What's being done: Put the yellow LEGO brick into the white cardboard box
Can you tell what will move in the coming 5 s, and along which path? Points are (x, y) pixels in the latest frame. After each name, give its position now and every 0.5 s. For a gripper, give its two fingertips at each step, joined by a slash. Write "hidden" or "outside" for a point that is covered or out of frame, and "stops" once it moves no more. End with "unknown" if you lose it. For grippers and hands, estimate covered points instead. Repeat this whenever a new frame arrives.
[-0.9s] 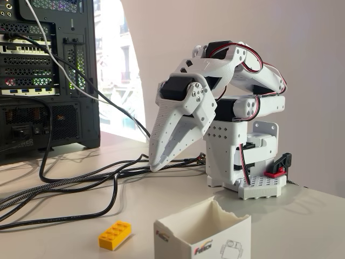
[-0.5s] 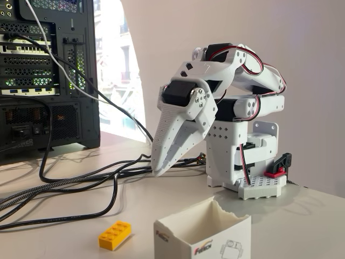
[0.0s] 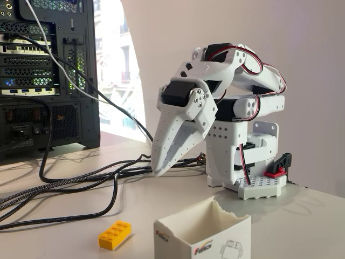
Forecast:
yellow LEGO brick: (115, 235) (115, 235) (115, 235) (115, 235) (115, 235) (115, 235) (116, 235) (123, 232) (128, 230) stops
gripper: (155, 171)/(155, 171) (154, 151)/(154, 151) (158, 155)/(158, 155) (100, 171)/(100, 171) (99, 180)/(96, 179) (132, 208)/(95, 194) (147, 232)/(101, 214) (140, 252)/(104, 236) (137, 250)/(121, 243) (125, 219)/(83, 210) (151, 211)/(111, 214)

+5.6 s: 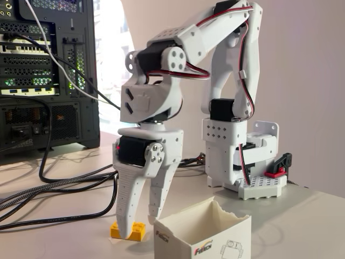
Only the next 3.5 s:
yellow LEGO brick: (128, 230) (128, 230) (121, 231) (149, 193) (195, 183) hidden hidden hidden
gripper: (150, 227)/(125, 239) (138, 225)/(121, 238) (123, 229)/(114, 234) (144, 190)/(135, 194) (205, 183)/(198, 186) (202, 190)/(192, 194) (159, 169)/(159, 169) (151, 178)/(151, 178)

